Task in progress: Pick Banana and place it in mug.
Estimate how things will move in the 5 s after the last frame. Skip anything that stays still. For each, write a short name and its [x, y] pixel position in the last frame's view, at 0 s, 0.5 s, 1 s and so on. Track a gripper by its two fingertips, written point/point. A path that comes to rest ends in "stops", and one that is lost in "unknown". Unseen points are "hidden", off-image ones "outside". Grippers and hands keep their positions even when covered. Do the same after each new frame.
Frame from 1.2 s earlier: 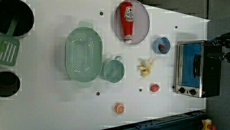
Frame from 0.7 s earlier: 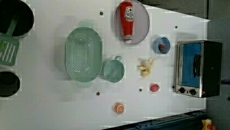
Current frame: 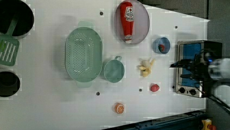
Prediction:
peeled yellow toy banana: [146, 68] [146, 68] [148, 67] [152, 66] [156, 64] [190, 54] [174, 65] [132, 76] [122, 71] [114, 72] [114, 72]
black robot gripper: [170, 66]/[180, 76] [155, 68]/[166, 75] [144, 69]/[154, 74] [147, 69]/[153, 72] [150, 68]/[151, 70] [182, 60]/[183, 61] [163, 71]/[164, 73] [123, 81]/[124, 83] [121, 71]/[128, 78] [129, 68]/[141, 79] [159, 64]/[171, 79]

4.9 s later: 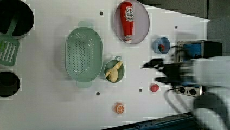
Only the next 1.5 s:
black robot gripper: [142, 68]/[155, 80] [197, 61]/[206, 79] [214, 66]/[223, 83] [218, 66]/[226, 84]

